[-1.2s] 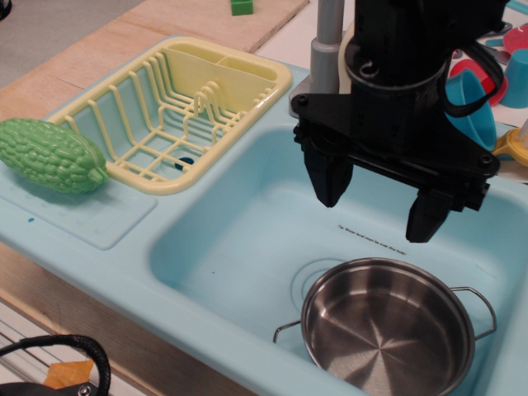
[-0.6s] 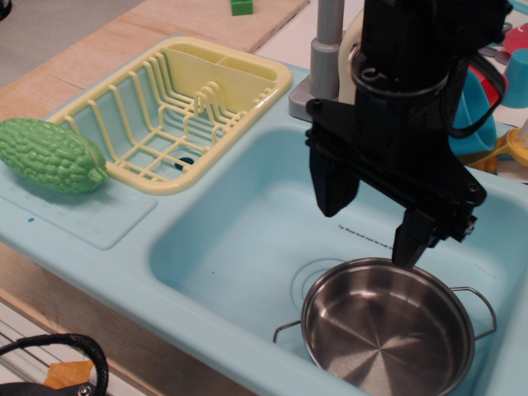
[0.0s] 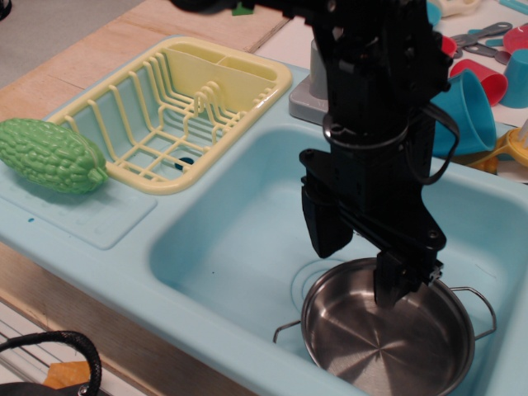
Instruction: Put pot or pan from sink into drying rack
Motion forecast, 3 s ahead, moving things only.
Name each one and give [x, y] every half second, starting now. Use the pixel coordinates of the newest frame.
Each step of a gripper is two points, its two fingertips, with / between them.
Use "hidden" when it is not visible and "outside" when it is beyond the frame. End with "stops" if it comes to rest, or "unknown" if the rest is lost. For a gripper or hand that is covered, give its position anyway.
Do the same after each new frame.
stainless steel pot: [386, 332] [387, 332] [396, 327] [386, 249] [297, 125] [237, 96] [177, 67]
black robot gripper: [323, 257]/[384, 307] [316, 283]/[360, 319] [317, 292]/[339, 311] [303, 217]/[316, 232] [226, 106]/[238, 119] [173, 80]/[186, 92] [120, 54]/[134, 66]

